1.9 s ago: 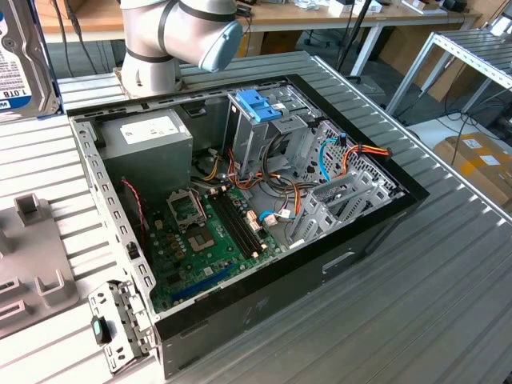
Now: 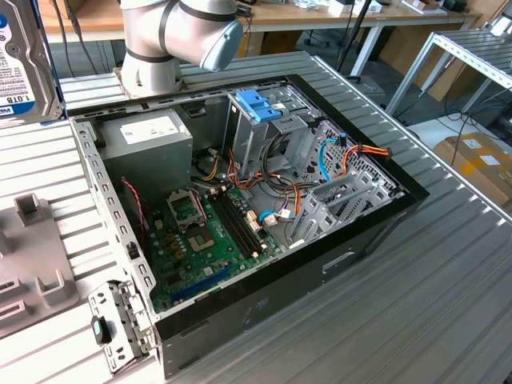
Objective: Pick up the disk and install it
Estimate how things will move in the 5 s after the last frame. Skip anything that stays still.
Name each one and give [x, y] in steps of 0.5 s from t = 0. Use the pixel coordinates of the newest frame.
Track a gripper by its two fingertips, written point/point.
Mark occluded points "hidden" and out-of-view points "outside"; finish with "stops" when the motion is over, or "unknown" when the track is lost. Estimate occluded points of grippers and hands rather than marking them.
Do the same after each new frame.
hard disk in blue caddy: [22, 59] [22, 60] [23, 61] [23, 63] [24, 64] [25, 65] [26, 66] [27, 67] [29, 68] [32, 69] [35, 69]

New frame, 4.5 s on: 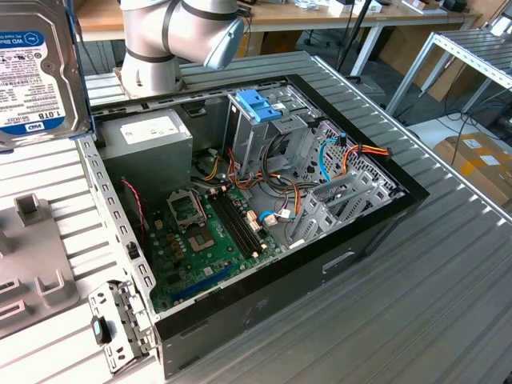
hard disk in blue caddy: [32, 69] [35, 69] [38, 70] [42, 70] [56, 70] [69, 70] [76, 69] [82, 69] [90, 69] [96, 69] [101, 69]
gripper: outside outside outside outside outside [27, 40]/[34, 57] [34, 41]/[42, 57] [43, 41]/[50, 57] [52, 41]/[60, 57] [61, 41]/[69, 57] [66, 42]/[75, 57]

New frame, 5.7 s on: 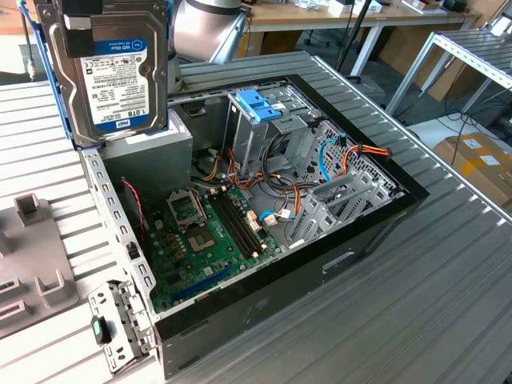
hard disk in blue caddy: [108, 70] [113, 70] [118, 71] [123, 71] [129, 72] [134, 73] [138, 74] [142, 75] [146, 76] [152, 77] [155, 79]
gripper: [72, 43]/[81, 59] [77, 44]/[86, 60] [83, 45]/[93, 61] [91, 46]/[100, 61] [96, 47]/[106, 62] [101, 47]/[111, 63] [106, 48]/[116, 64] [109, 49]/[120, 65] [117, 51]/[127, 67] [121, 52]/[132, 68] [125, 53]/[136, 69]

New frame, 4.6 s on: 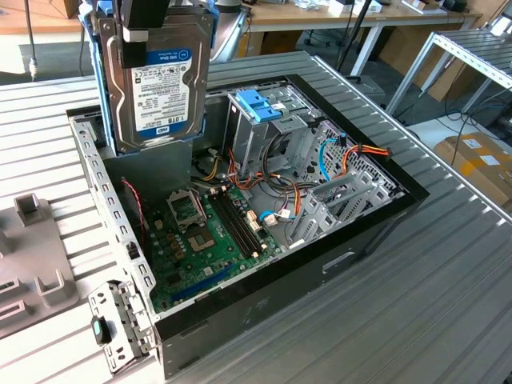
hard disk in blue caddy: [153, 78] [156, 79] [161, 80] [165, 82] [170, 83] [174, 84] [178, 86] [182, 87] [186, 88] [190, 90] [195, 91]
gripper: [122, 52]/[133, 68] [126, 54]/[138, 70] [131, 55]/[143, 71] [136, 56]/[148, 72] [140, 57]/[152, 74] [144, 59]/[156, 75] [148, 60]/[160, 76] [153, 61]/[165, 78] [157, 63]/[169, 79] [163, 64]/[175, 81] [168, 66]/[181, 82]

